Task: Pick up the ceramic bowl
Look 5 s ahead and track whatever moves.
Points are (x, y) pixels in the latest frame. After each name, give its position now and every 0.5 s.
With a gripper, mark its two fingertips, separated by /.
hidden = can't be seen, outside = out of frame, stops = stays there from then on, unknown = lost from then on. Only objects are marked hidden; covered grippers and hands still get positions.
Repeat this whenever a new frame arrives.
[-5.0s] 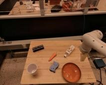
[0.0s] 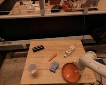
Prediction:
robot's right gripper: (80, 75)/(72, 64) (79, 76)/(71, 65) (78, 76)/(71, 66) (77, 76)/(70, 67) (76, 76)/(70, 68) (75, 74)/(72, 70) (74, 72)/(74, 71) (75, 72)/(74, 70) (77, 73)/(73, 68) (77, 73)/(74, 68) (78, 72)/(74, 68)

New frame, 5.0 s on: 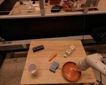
orange ceramic bowl: (72, 71) (72, 72) (72, 72) (72, 72) (73, 72) (73, 72) (73, 72) (74, 72) (74, 72) stops
robot's right gripper: (78, 72)/(74, 68) (78, 72)/(75, 67) (78, 70)/(76, 68) (79, 72)/(75, 67) (79, 71)/(75, 67) (80, 72)/(74, 66) (81, 74)/(73, 64) (80, 74)/(74, 66) (80, 75)/(73, 66) (79, 75)/(73, 68) (77, 72)/(76, 70)

